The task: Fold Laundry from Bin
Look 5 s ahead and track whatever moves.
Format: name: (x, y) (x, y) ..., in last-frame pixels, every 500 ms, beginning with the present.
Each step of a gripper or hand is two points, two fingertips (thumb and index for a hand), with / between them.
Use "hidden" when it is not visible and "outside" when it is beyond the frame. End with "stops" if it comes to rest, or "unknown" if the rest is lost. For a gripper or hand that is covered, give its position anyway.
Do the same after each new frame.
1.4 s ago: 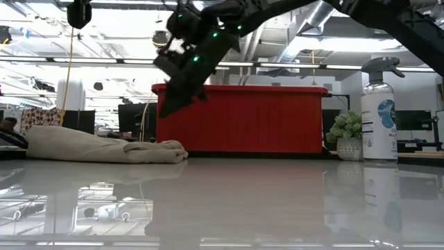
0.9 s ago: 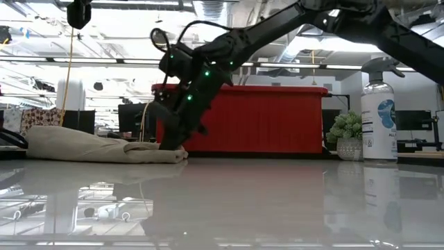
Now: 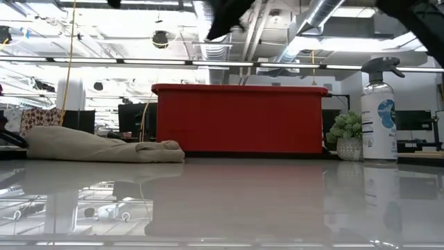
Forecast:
hand on the left: outside outside outside outside (99, 17)/(166, 6) (80, 27)/(169, 9) (52, 63)/(181, 26) outside outside outside (83, 22)/(151, 16)
robot's left gripper: outside outside (218, 11)/(223, 5) (229, 49)/(235, 45) (238, 92)/(245, 90) (233, 107)/(239, 108) (230, 125)/(236, 126) (231, 91)/(231, 91) (233, 77)/(234, 77) (234, 100)/(243, 99) (228, 119)/(238, 120)
robot's right gripper: (208, 37)/(208, 37) (254, 28)/(255, 29) (261, 24)/(264, 25) (273, 31)/(275, 33) (290, 21)/(292, 23) (291, 20)/(293, 22) (290, 20)/(292, 22) (289, 20)/(291, 22) (295, 25)/(297, 27) (300, 29)/(302, 30) (299, 28)/(302, 30)

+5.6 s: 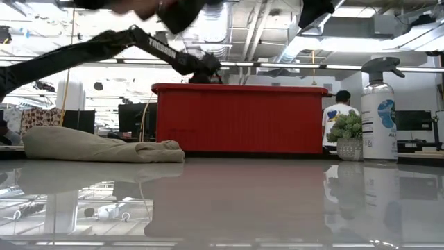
blue-grey trousers: hidden (230, 102) (222, 70) (207, 45) (202, 36) (197, 26) (196, 32) (188, 37) (183, 37) (198, 42) (195, 44)
robot's left gripper: (228, 111)/(228, 111) (224, 40)/(224, 40) outside outside outside outside outside outside outside outside outside
robot's right gripper: (298, 27)/(300, 29) (302, 40)/(305, 41) (277, 49)/(279, 51) (273, 45)/(275, 47) (261, 27)/(263, 29) outside outside outside outside outside outside

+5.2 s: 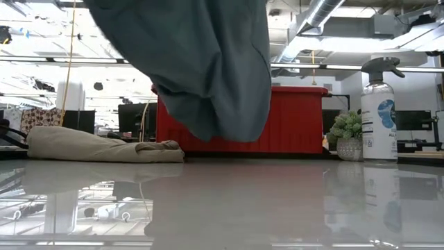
blue-grey trousers: (196, 45) (212, 55) (214, 62) (236, 83) (268, 101) (263, 96) (266, 103) (259, 106) (254, 97) (247, 76) (239, 55)
robot's left gripper: outside outside outside outside outside outside outside/(276, 6) (322, 70)/(301, 102) (333, 106)/(319, 126) (273, 59)/(273, 59) outside

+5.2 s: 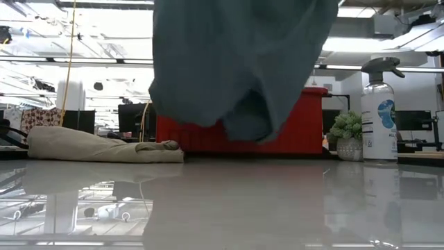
blue-grey trousers: (236, 45) (235, 32) (234, 20) (232, 7) (222, 97) (309, 101) (195, 102) (182, 122) (182, 121) (205, 101) (268, 131)
robot's left gripper: outside outside outside outside outside outside outside (154, 1)/(154, 1) (147, 3)/(147, 3) outside outside
robot's right gripper: outside outside outside outside outside outside outside (243, 44)/(244, 44) (245, 25)/(245, 25) outside outside

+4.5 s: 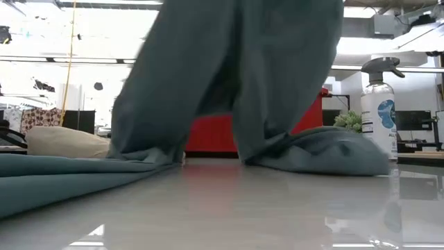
blue-grey trousers: (205, 101) (268, 131) (277, 149) (208, 149) (162, 148) (149, 144) (146, 142) (148, 148) stops
robot's left gripper: outside outside outside outside (86, 41)/(86, 41) outside outside (23, 58)/(24, 33) (82, 60)/(64, 43) (89, 83)/(54, 91) (61, 113)/(53, 117)
robot's right gripper: outside outside (275, 51)/(275, 51) (220, 74)/(220, 74) (162, 78)/(163, 79) (165, 58)/(168, 61) (164, 51)/(171, 62) (169, 64)/(175, 74) (169, 59)/(176, 71) stops

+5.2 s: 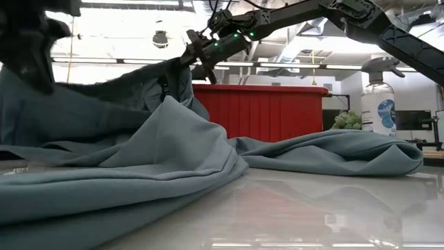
blue-grey trousers: (146, 149) (146, 160) (146, 161) (146, 161) (146, 161) (146, 160) stops
robot's left gripper: (50, 92)/(50, 92) outside outside outside outside outside outside outside outside outside outside
robot's right gripper: (173, 64)/(180, 75) (183, 50)/(187, 67) (198, 50)/(198, 60) (160, 63)/(168, 66) (149, 94)/(160, 95) (162, 120)/(168, 118) (146, 74)/(146, 74) (129, 63)/(133, 67) (126, 76)/(136, 87) (133, 79)/(142, 90) (186, 65)/(191, 77)

